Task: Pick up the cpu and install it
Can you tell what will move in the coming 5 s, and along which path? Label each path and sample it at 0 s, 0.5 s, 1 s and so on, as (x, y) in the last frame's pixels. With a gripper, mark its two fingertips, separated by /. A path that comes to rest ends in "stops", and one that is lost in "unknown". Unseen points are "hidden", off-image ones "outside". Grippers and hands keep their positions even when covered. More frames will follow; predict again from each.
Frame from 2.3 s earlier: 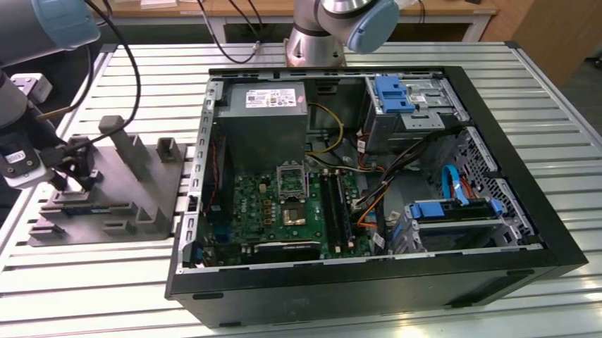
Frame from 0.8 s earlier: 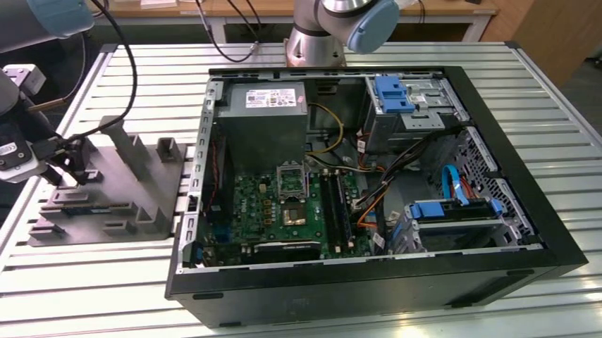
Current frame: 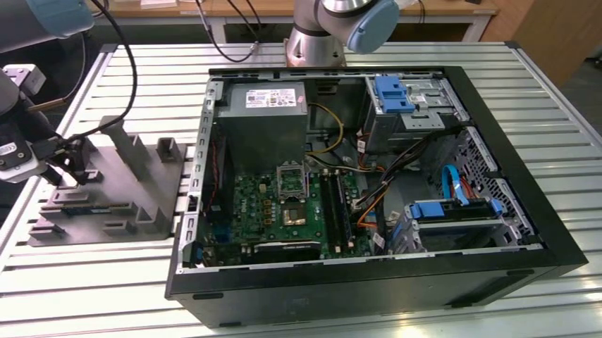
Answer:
silver square CPU: (67, 178) (61, 174) (56, 169) (51, 164) (44, 157) (36, 149) (26, 141) (19, 132) (12, 124) (4, 115) (0, 110)
gripper: (87, 185)/(65, 187) (86, 184)/(64, 186) (80, 178)/(57, 180) (73, 171)/(49, 172) (66, 163)/(41, 165) (58, 155)/(32, 157) (50, 147)/(24, 149) (42, 138)/(14, 140) (33, 129)/(4, 130) (24, 120)/outside (14, 110)/outside

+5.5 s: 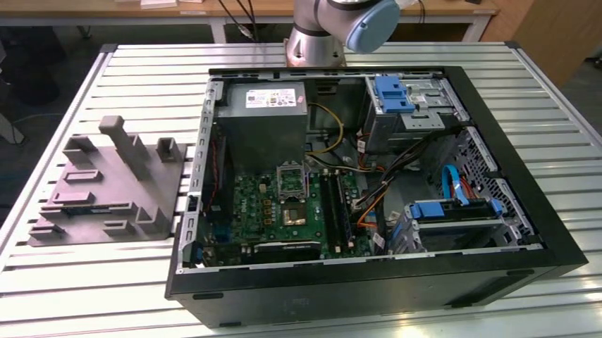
gripper: (7, 103)/outside (7, 102)/outside (8, 102)/outside (11, 102)/outside (13, 102)/outside (15, 102)/outside (16, 102)/outside stops

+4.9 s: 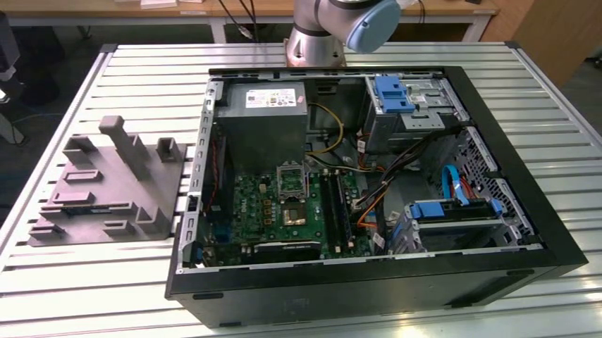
silver square CPU: (0, 96) (0, 95) (0, 95) (0, 95) (1, 94) (3, 94) (5, 94) (8, 93) (11, 93) (14, 93) (17, 93)
gripper: (20, 102)/outside (20, 102)/outside (21, 102)/outside (22, 102)/outside (25, 102)/outside (26, 101)/outside (28, 101)/outside (29, 101)/outside (30, 101)/outside (37, 101)/(6, 102) (41, 101)/(10, 102)

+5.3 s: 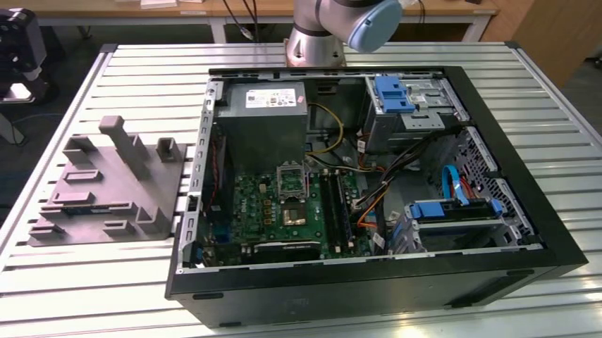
silver square CPU: (19, 93) (21, 93) (23, 93) (25, 93) (26, 93) (29, 93) (31, 93) (33, 93) stops
gripper: (42, 101)/(11, 102) (44, 101)/(13, 102) (47, 100)/(16, 102) (48, 100)/(17, 102) (50, 100)/(19, 102) (52, 100)/(21, 102) (54, 100)/(23, 102) (56, 100)/(25, 102) stops

